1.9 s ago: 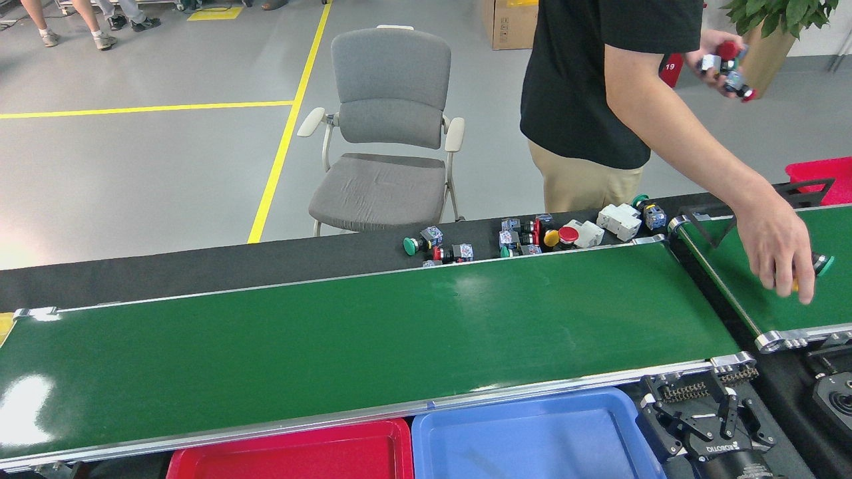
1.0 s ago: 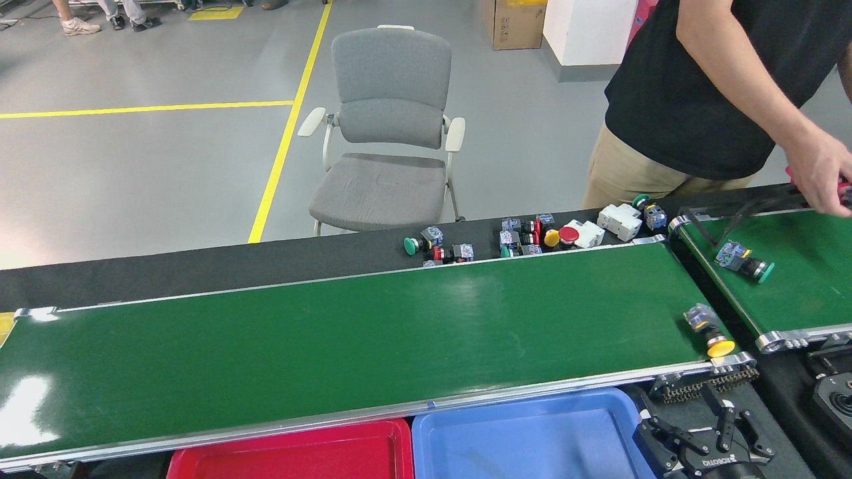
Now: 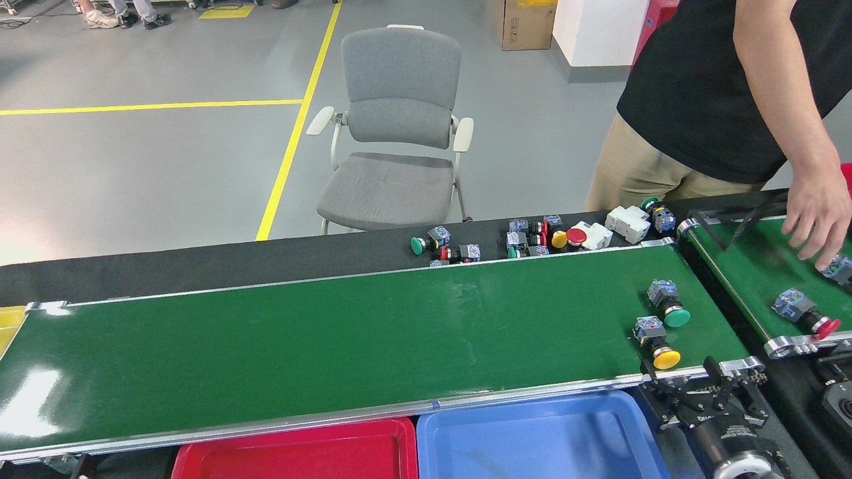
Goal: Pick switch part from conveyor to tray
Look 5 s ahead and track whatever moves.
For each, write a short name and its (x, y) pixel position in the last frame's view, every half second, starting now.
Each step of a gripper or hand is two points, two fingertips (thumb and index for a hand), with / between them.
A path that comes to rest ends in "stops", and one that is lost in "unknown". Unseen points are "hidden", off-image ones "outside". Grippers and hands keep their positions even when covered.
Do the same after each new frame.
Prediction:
yellow push-button switch: (656, 343) (635, 350) (612, 349) (461, 384) (321, 476) hidden hidden hidden hidden hidden hidden
green push-button switch: (668, 303) (649, 310) (624, 313) (598, 315) (571, 317) (540, 319) (521, 323) (507, 324) (467, 351) (367, 441) (363, 442)
red push-button switch: (805, 313) (783, 323) (756, 369) (755, 382) (762, 421) (768, 471) hidden hidden hidden hidden hidden
green push-button switch: (841, 271) (829, 284) (799, 287) (740, 292) (664, 301) (634, 303) (617, 308) (602, 313) (577, 316) (547, 317) (521, 317)
red push-button switch: hidden hidden (847, 265) (823, 271) (791, 273) (749, 276) (719, 286) (700, 290) (679, 294) (650, 295) (624, 296)
green push-button switch: hidden hidden hidden hidden hidden hidden (817, 279) (796, 288) (762, 302) (715, 326) (688, 329)
green push-button switch: (659, 214) (669, 218) (670, 218) (654, 231) (650, 231) (669, 209) (760, 211) (843, 292) (823, 305) (786, 306) (742, 325)
red push-button switch: hidden hidden hidden hidden hidden hidden hidden hidden hidden (843, 287) (814, 290)
white circuit breaker: (627, 224) (637, 226) (639, 227) (630, 229) (625, 227) (618, 224) (623, 226) (638, 229) (652, 229) hidden hidden
white circuit breaker: (591, 236) (601, 238) (603, 239) (603, 239) (602, 239) (599, 239) (609, 242) (620, 246) stops
red push-button switch: (527, 228) (536, 229) (537, 229) (537, 229) (536, 229) (534, 229) (542, 230) (553, 232) (558, 233) (555, 232) (544, 222)
yellow push-button switch: (555, 232) (565, 233) (566, 233) (566, 233) (564, 234) (562, 233) (571, 235) (583, 238) stops
red push-button switch: (526, 239) (535, 241) (535, 241) (536, 241) (534, 241) (532, 241) (541, 242) (551, 244) (557, 245) (554, 245) hidden
green push-button switch: (528, 253) (536, 254) (537, 254) (537, 254) (536, 254) (534, 254) (543, 255) (553, 257) stops
red push-button switch: (575, 239) (584, 242) (586, 242) (585, 242) (584, 242) (581, 242) (590, 245) (601, 248) stops
green push-button switch: (430, 241) (439, 241) (439, 241) (440, 241) (439, 241) (437, 241) (446, 241) (455, 241) stops
red push-button switch: (461, 253) (468, 253) (469, 253) (470, 253) (469, 254) (466, 253) (475, 254) (484, 255) stops
red push-button switch: (446, 263) (453, 263) (454, 263) (455, 263) (454, 263) (452, 263) (460, 264) (469, 265) stops
hand on the left: (839, 243)/(820, 267) (714, 157)/(699, 172) (663, 228)/(640, 240) (645, 234)/(621, 239) (644, 231)/(621, 239) (670, 205)/(649, 219) (771, 184)/(755, 206) (779, 234)/(762, 245) (617, 238)/(587, 235) (577, 220)/(539, 225) (562, 216)/(530, 236)
hand on the right: outside outside (707, 210)/(719, 222) (839, 164)/(849, 170) outside (776, 462)/(795, 478) outside outside (644, 209)/(648, 237) outside outside
robot's left gripper: (14, 464)/(87, 459) (19, 449)/(91, 445) (19, 449)/(92, 444) (20, 449)/(92, 445) (20, 453)/(92, 449) (20, 454)/(92, 450) (21, 449)/(93, 445) (65, 423)/(130, 423) (62, 425)/(128, 425) stops
robot's right gripper: (707, 363)/(648, 366) (645, 344)/(614, 348) (615, 351)/(611, 351) (448, 351)/(436, 363) (394, 383)/(360, 443) (629, 386)/(571, 385) (569, 342)/(514, 351) (521, 325)/(501, 328) (507, 322)/(506, 322) (407, 395)/(367, 450) (605, 396)/(544, 407)

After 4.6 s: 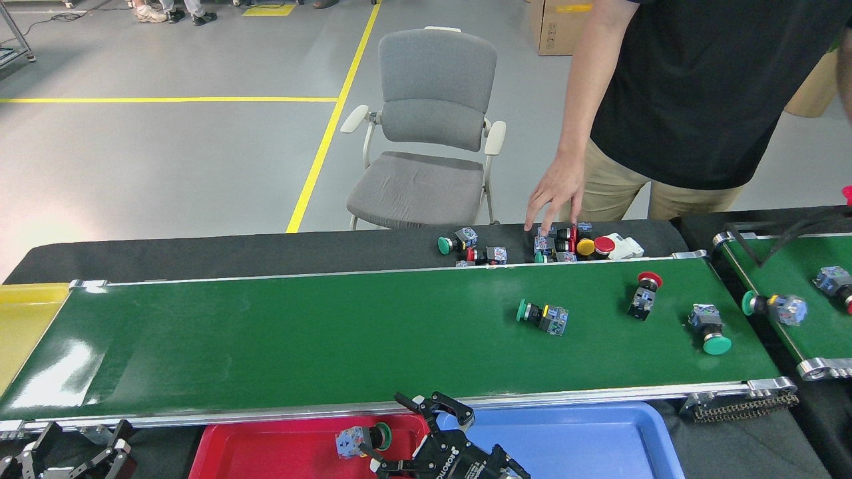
green push-button switch: (542, 317) (515, 318) (489, 320) (467, 321) (444, 321) (419, 335) (394, 394) (382, 463) hidden hidden hidden
red push-button switch: (644, 295) (618, 296) (594, 298) (573, 300) (553, 302) (528, 303) (498, 303) (463, 304) (418, 306) (395, 307) (367, 309)
green push-button switch: (710, 329) (683, 330) (657, 332) (634, 335) (613, 339) (587, 341) (555, 341) (519, 340) (471, 338) (448, 340) (418, 342)
green push-button switch: (775, 307) (733, 330) (701, 342) (678, 345) (656, 349) (630, 352) (598, 351) (561, 350) (513, 346) (490, 348) (467, 347)
red push-button switch: (839, 289) (807, 290) (749, 305) (706, 317) (688, 322) (663, 325) (633, 323) (597, 322) (550, 318) (527, 319) (497, 321)
white circuit breaker: hidden hidden (845, 295) (839, 301) (819, 309) (783, 319) (739, 327) (702, 323) (652, 315) (631, 319) (601, 319)
white circuit breaker: (623, 247) (621, 247) (625, 248) (630, 250) (638, 252) (643, 254) (639, 252) (676, 223) hidden hidden (845, 287)
red push-button switch: (555, 232) (541, 219) hidden hidden hidden hidden (825, 329) (768, 338) (696, 337) (675, 342) (644, 342)
yellow push-button switch: (584, 238) (582, 236) hidden hidden hidden hidden hidden hidden (797, 286) (769, 290) (694, 312)
red push-button switch: (554, 245) hidden hidden hidden hidden hidden hidden hidden (845, 273) (825, 280) (789, 282)
green push-button switch: (555, 257) (550, 259) (552, 260) (557, 261) (564, 262) (569, 263) (564, 262) (554, 260) (534, 255) (538, 257) (538, 246)
red push-button switch: (602, 249) (601, 249) (604, 250) (609, 251) (617, 253) (622, 254) (617, 252) (606, 249) (584, 245) (588, 246) (626, 209)
red push-button switch: (486, 255) (485, 255) (488, 255) (493, 255) (500, 256) (503, 257) (499, 257) (490, 256) (471, 254) stops
hand on the left: (574, 222)/(543, 236) (559, 215)/(526, 236) outside outside outside outside (782, 244)/(752, 261) (687, 209)/(654, 225) (723, 145)/(720, 172) (557, 225)/(539, 240) (550, 251)/(526, 256)
hand on the right: outside (575, 229)/(595, 233) outside outside outside outside outside (806, 172)/(816, 192) outside (683, 182)/(691, 202) (626, 197)/(638, 213)
robot's left gripper: (62, 427)/(127, 426) (59, 425)/(125, 425) (65, 421)/(130, 422) (65, 420)/(131, 422) (75, 412)/(138, 413) (76, 408)/(139, 410) (76, 409)/(139, 410) (75, 409)/(138, 411) (272, 336)/(322, 368) (352, 314)/(395, 343) (348, 314)/(383, 330)
robot's right gripper: (407, 394)/(367, 449) (640, 412)/(576, 410) (603, 325)/(546, 334) (514, 317)/(469, 343) (471, 311)/(434, 332) (431, 321)/(430, 321) (405, 375)/(371, 430) (472, 336)/(433, 376) (645, 389)/(586, 384) (536, 344)/(482, 355) (470, 347)/(469, 347)

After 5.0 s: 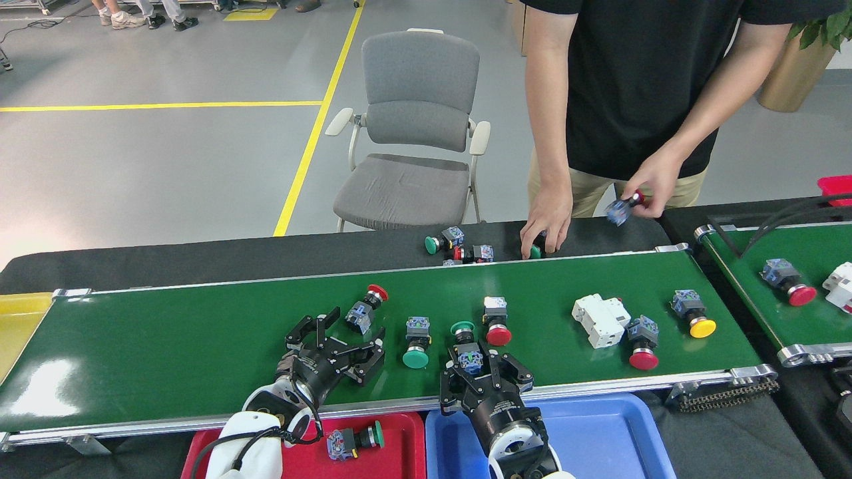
green push-button switch: (354, 440) (355, 440) (367, 437) stops
red push-button switch: (366, 309) (349, 307) (304, 402) (292, 442) (290, 444) (292, 439) (294, 437) (294, 437) (296, 438) (288, 442) (290, 441)
green push-button switch: (417, 342) (390, 343) (381, 343) (351, 346) (327, 346) (302, 345) (276, 345) (263, 357) (272, 434) hidden hidden
green push-button switch: (466, 347) (452, 346) (394, 461) (393, 473) stops
red push-button switch: (497, 321) (475, 322) (468, 326) (439, 328) (415, 330) (390, 329) (363, 329) (335, 329) (309, 329) (275, 333) (251, 333)
white circuit breaker: (600, 319) (578, 322) (573, 328) (544, 332) (521, 334) (496, 334) (469, 334) (440, 335) (414, 335) (381, 337) (356, 338)
white circuit breaker: (845, 287) (824, 292) (824, 311) (782, 321) (760, 335) (736, 342) (708, 343) (679, 343) (652, 344) (617, 342) (592, 343)
red push-button switch: (643, 342) (618, 344) (611, 356) (582, 359) (557, 361) (530, 362) (511, 362) (437, 408) (350, 462) (335, 469) (336, 468)
yellow push-button switch: (692, 313) (670, 316) (668, 328) (641, 331) (619, 334) (594, 335) (566, 335) (537, 335) (510, 336) (476, 337) (451, 337)
red push-button switch: (788, 282) (752, 286) (716, 319) (689, 323) (667, 326) (643, 328) (615, 329) (587, 329) (561, 330) (528, 330) (502, 330)
green push-button switch: (538, 246) hidden hidden hidden (841, 305) (821, 307) (748, 313) (703, 316) (680, 319) (646, 316) (622, 317)
red push-button switch: (627, 208) hidden hidden hidden hidden hidden (843, 315) (814, 316) (768, 329) (709, 346) (678, 352)
green push-button switch: (445, 241) (445, 241) (465, 241) (483, 250) (522, 247) (698, 213) hidden hidden (837, 310) (775, 316) (726, 321)
red push-button switch: (474, 254) (474, 254) (494, 255) (496, 257) (537, 252) (725, 208) hidden hidden hidden (848, 303) (833, 310)
red push-button switch: (459, 263) (459, 263) (480, 265) (481, 265) (526, 255) hidden hidden hidden hidden hidden hidden
hand on the left: (550, 251)/(526, 257) (830, 203)/(832, 222) (657, 197)/(646, 207) (548, 249)/(506, 253) (553, 248)/(511, 262) (732, 208)/(697, 225) outside outside (664, 188)/(654, 202) (607, 181)/(599, 191) (630, 201)/(619, 213)
hand on the right: (624, 197)/(636, 213) outside (764, 180)/(760, 189) (697, 184)/(697, 195) (729, 188)/(729, 197) (782, 175)/(797, 202) outside outside outside outside (797, 202)/(804, 210)
robot's left gripper: (349, 314)/(382, 330) (351, 313)/(352, 313) (306, 406)/(314, 415) (253, 439)/outside (112, 435)/(178, 435) (214, 371)/(271, 388) (239, 344)/(290, 356) (245, 345)/(252, 346) (253, 415)/(296, 444) (183, 437)/(239, 456) (120, 403)/(182, 407)
robot's right gripper: (470, 347)/(469, 347) (453, 345)/(452, 345) (417, 414)/(375, 468) (568, 405)/(517, 426) (661, 416)/(599, 410) (557, 363)/(500, 371) (511, 359)/(502, 361) (476, 360)/(470, 363) (407, 414)/(361, 468) (646, 423)/(580, 420) (647, 391)/(583, 390)

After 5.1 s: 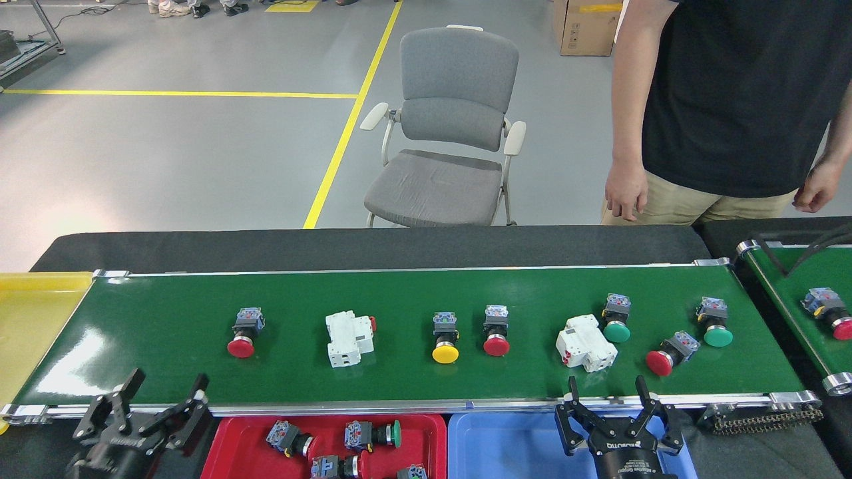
red push-button switch: (245, 333) (218, 331) (207, 358) (243, 451) (269, 474) (276, 476) stops
white circuit breaker: (350, 338) (323, 338) (294, 337) (271, 337) (227, 346) (200, 347) (174, 346) (151, 345) (156, 333) (198, 311) (267, 330)
white circuit breaker: (586, 343) (554, 342) (537, 329) (551, 317) (584, 433) (595, 467) stops
yellow push-button switch: (445, 337) (416, 337) (387, 337) (363, 338) (322, 343) (296, 344) (269, 343) (242, 343) (218, 343) hidden (164, 343)
red push-button switch: (495, 330) (467, 330) (438, 329) (415, 330) (374, 335) (348, 336) (321, 335) (294, 335) (269, 335) (242, 335) (216, 334)
green push-button switch: (616, 318) (588, 318) (561, 312) (550, 309) (507, 312) (481, 314) (454, 315) (428, 315) (402, 315) (377, 315) (350, 317)
red push-button switch: (672, 353) (641, 353) (613, 351) (600, 350) (548, 353) (519, 355) (491, 355) (461, 355) (434, 355) (406, 355) (377, 356)
green push-button switch: (714, 322) (686, 322) (656, 321) (634, 324) (594, 321) (569, 322) (542, 323) (515, 323) (487, 323) (459, 325) (433, 326)
red push-button switch: (828, 313) (752, 330) (711, 334) (690, 338) (649, 332) (623, 334) (596, 335) (568, 335) (538, 336) (466, 348) (368, 438)
red push-button switch: hidden hidden (838, 296) (816, 303) (727, 320) (695, 326) (668, 327) (641, 327) (614, 329) (588, 330) (561, 331)
hand on the left: (643, 209)/(631, 221) (665, 213)/(654, 223) (635, 207)/(622, 218) (647, 210)/(634, 222) (632, 208)/(620, 220) (634, 204)/(622, 215) (607, 130)/(590, 134) outside outside outside outside
hand on the right: (797, 202)/(804, 210) (787, 202)/(779, 216) (781, 208)/(784, 218) (785, 215)/(793, 222) (764, 207)/(772, 212) (780, 205)/(788, 210) (808, 203)/(818, 211) (801, 210)/(828, 220) (799, 211)/(828, 220) (805, 214)/(832, 223) (805, 214)/(832, 224)
robot's left gripper: (150, 369)/(208, 375) (180, 339)/(233, 340) (204, 326)/(210, 325) (240, 422)/(252, 429) (207, 455)/outside (74, 429)/(140, 427) (101, 373)/(161, 374) (128, 357)/(180, 353) (154, 331)/(166, 329) (202, 305)/(208, 305) (285, 330)/(290, 332)
robot's right gripper: (641, 380)/(578, 380) (596, 351)/(538, 354) (524, 326)/(510, 328) (543, 311)/(541, 312) (597, 409)/(559, 451) (677, 413)/(623, 415) (667, 361)/(609, 360) (617, 352)/(563, 352) (539, 331)/(534, 331) (470, 343)/(469, 344) (386, 403)/(347, 459)

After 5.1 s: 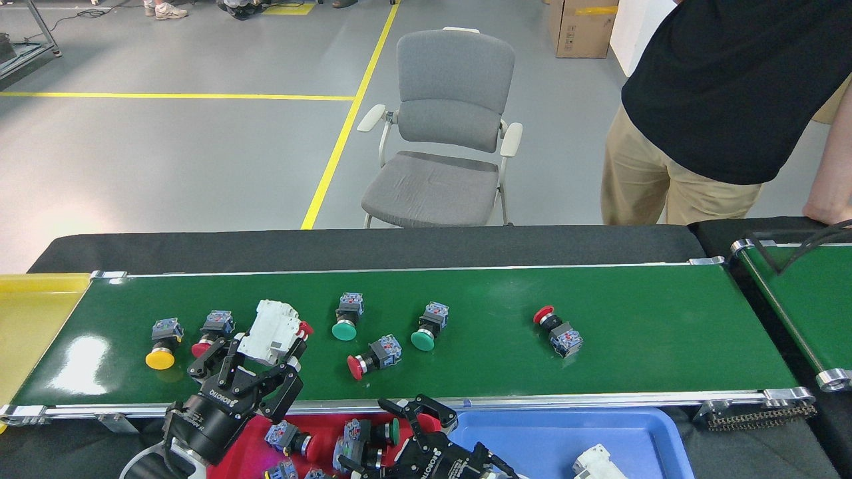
green push-button switch: (371, 434) (369, 435) (371, 435) (370, 436) (364, 439) (357, 441) (352, 442) (352, 442) (354, 441) (350, 443) (343, 445)
red push-button switch: (289, 439) (288, 440) (290, 441) (288, 443) (280, 446) (273, 451) (268, 454) (269, 453) (270, 452) (265, 455) (257, 459)
green push-button switch: hidden (399, 476) hidden hidden (393, 478) (388, 478) (384, 478) (384, 478) (386, 478) (383, 478) (377, 478)
white circuit breaker: (274, 333) (396, 374) (497, 448) (543, 472) (538, 471) (531, 469) (527, 468) (528, 468) (529, 469) (526, 469) (519, 467)
white circuit breaker: (599, 468) (599, 468) (601, 468) (603, 468) (598, 465) (591, 464) (587, 463) (588, 463) (589, 464) (586, 463) (580, 460)
yellow push-button switch: (164, 343) (133, 347) (108, 346) (75, 350) (36, 361) (3, 374) hidden (1, 369) (2, 366) hidden hidden
red push-button switch: (213, 334) (181, 338) (157, 338) (125, 341) (86, 349) (45, 357) (13, 365) hidden hidden hidden hidden
green push-button switch: (347, 317) (318, 318) (293, 318) (263, 320) (228, 326) (188, 331) (153, 337) (126, 339) (103, 339) (68, 346) (27, 354)
red push-button switch: (374, 357) (342, 359) (315, 360) (282, 362) (246, 367) (206, 374) (177, 380) (182, 384) hidden hidden hidden
green push-button switch: (430, 326) (400, 327) (375, 329) (344, 330) (309, 335) (270, 339) (236, 343) (212, 340) (189, 340) (155, 346) (114, 357)
red push-button switch: (357, 448) hidden (358, 468) (357, 469) (350, 471) (344, 473) (340, 475) (340, 474) (342, 474) (338, 474) (332, 475)
red push-button switch: (558, 331) (528, 333) (502, 333) (470, 334) (437, 336) (399, 337) (365, 340) (337, 342) (312, 343) (279, 348) (238, 355)
hand on the right: (805, 214)/(832, 224) (801, 212)/(829, 221) (804, 214)/(832, 222) (801, 211)/(829, 221) (786, 204)/(817, 216) (774, 200)/(806, 212) (763, 197)/(796, 209) (766, 198)/(798, 210) (769, 199)/(800, 211) (761, 196)/(793, 208) (747, 191)/(781, 203)
robot's left gripper: (284, 329)/(290, 332) (403, 372)/(412, 379) (472, 430)/outside (365, 388)/(419, 418) (92, 449)/(154, 458) (122, 379)/(173, 399) (140, 374)/(186, 390) (178, 374)/(183, 376) (212, 450)/outside (106, 454)/(165, 466) (19, 449)/(85, 447)
robot's right gripper: (386, 402)/(348, 458) (743, 356)/(684, 351) (789, 383)/(723, 366) (748, 368)/(685, 364) (704, 365)/(645, 369) (687, 364)/(629, 369) (662, 362)/(606, 371) (635, 364)/(581, 373) (636, 361)/(581, 370) (635, 363)/(581, 372) (654, 365)/(598, 370)

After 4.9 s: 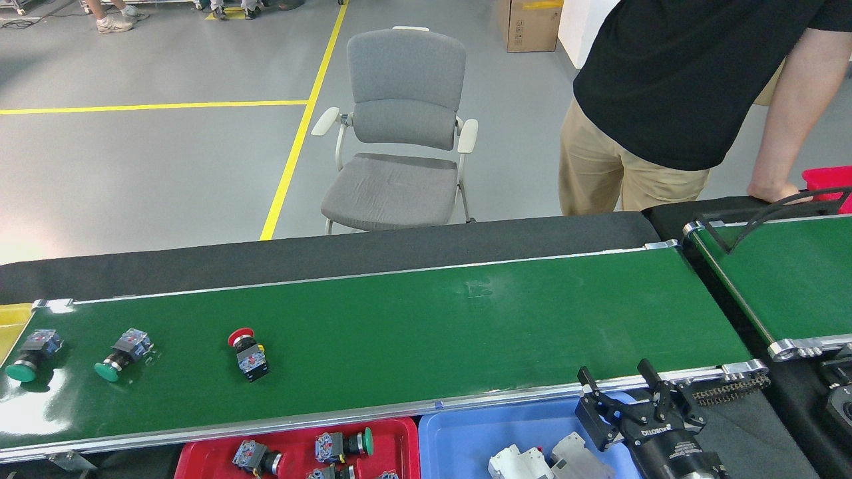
green push-button switch: (343, 444) (340, 445) (330, 448) (335, 446) (355, 440) (355, 440) (354, 440) (353, 440) (346, 442) (354, 440) (364, 438)
red push-button switch: (258, 459) (255, 460) (244, 466) (250, 462) (272, 450) (271, 451) (270, 451) (269, 452) (260, 457) (269, 451) (280, 446)
white circuit breaker: (520, 467) (516, 466) (506, 463) (511, 463) (531, 470) (530, 470) (530, 470) (528, 469) (521, 467) (528, 469) (537, 471)
white circuit breaker: (580, 460) (577, 458) (566, 454) (571, 456) (591, 464) (590, 464) (589, 464) (588, 464) (581, 460) (588, 462) (597, 467)
green push-button switch: (33, 355) (11, 352) hidden hidden (7, 343) (5, 345) (4, 346) (3, 347) (3, 347) (16, 335) (18, 334)
green push-button switch: (124, 355) (92, 360) (46, 373) (71, 361) (217, 431) hidden hidden hidden hidden hidden hidden
red push-button switch: (333, 475) (330, 476) (319, 477) (325, 476) (343, 472) (345, 470) (346, 468) (345, 468) (338, 471) (345, 469) (354, 467)
red push-button switch: (248, 354) (216, 358) (170, 370) (149, 368) (152, 355) (121, 359) (92, 361) (62, 363) (26, 371) (94, 348) (277, 415)
hand on the right: (750, 192)/(783, 204) (742, 189)/(777, 201) (719, 182)/(754, 193) (727, 186)/(762, 197) (772, 201)/(804, 213) (769, 200)/(802, 212) (768, 199)/(801, 211) (766, 199)/(799, 211) (750, 193)/(784, 205) (764, 198)/(797, 210) (784, 205)/(816, 218)
robot's left gripper: outside/(94, 478) (25, 380)/(85, 377) (19, 381)/(79, 369) (67, 368)/(69, 367) (218, 420)/(236, 436) (205, 459)/outside (52, 438)/(117, 431) (14, 379)/(80, 367) (7, 369)/(50, 356) (50, 342)/(55, 341) (282, 411)/(322, 449)
robot's right gripper: (640, 366)/(585, 373) (674, 369)/(615, 370) (662, 368)/(603, 371) (660, 368)/(601, 372) (698, 367)/(636, 366) (697, 366)/(635, 365) (693, 366)/(632, 364) (691, 367)/(630, 364) (686, 364)/(625, 362) (665, 362)/(606, 363) (720, 365)/(657, 360)

